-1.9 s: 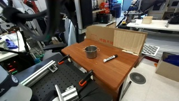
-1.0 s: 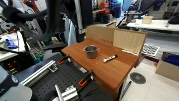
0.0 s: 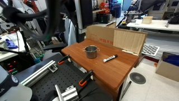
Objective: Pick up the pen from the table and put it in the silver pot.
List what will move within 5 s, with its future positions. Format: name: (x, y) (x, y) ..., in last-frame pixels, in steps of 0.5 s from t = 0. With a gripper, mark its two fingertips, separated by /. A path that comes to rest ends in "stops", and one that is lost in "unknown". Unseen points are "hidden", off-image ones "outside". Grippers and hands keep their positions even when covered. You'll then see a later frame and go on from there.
gripper: (80, 42)/(63, 33) (80, 42)/(63, 33) (80, 42)/(63, 33) (80, 42)/(63, 33) (80, 42)/(63, 33) (80, 42)/(63, 33) (79, 45)/(63, 35) (81, 49)/(69, 38) (92, 46)/(84, 36) (101, 48)/(95, 40) (110, 48)/(104, 41)

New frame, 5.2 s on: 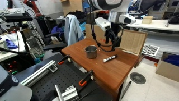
black and white marker pen: (110, 58) (110, 58) (111, 58) (111, 57) (111, 55) (109, 51) (104, 42) (100, 40) (97, 41) (94, 42) (94, 44)
gripper: (113, 51)/(107, 44) (117, 58)/(111, 51) (119, 61)/(114, 55) (118, 58)/(116, 56) (118, 57)/(117, 56) (120, 51)/(119, 50) (113, 40)/(112, 38) (105, 35)/(103, 32) (102, 35)/(100, 33) (100, 37)/(98, 35) (102, 40)/(100, 39)

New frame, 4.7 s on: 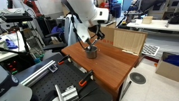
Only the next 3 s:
black and white marker pen: (94, 43) (95, 45) (93, 49) stops
gripper: (101, 38)/(99, 37) (102, 41)/(100, 39) (103, 45)/(98, 40) (100, 48)/(94, 41) (95, 45)/(90, 38) (93, 44)/(88, 37) unknown

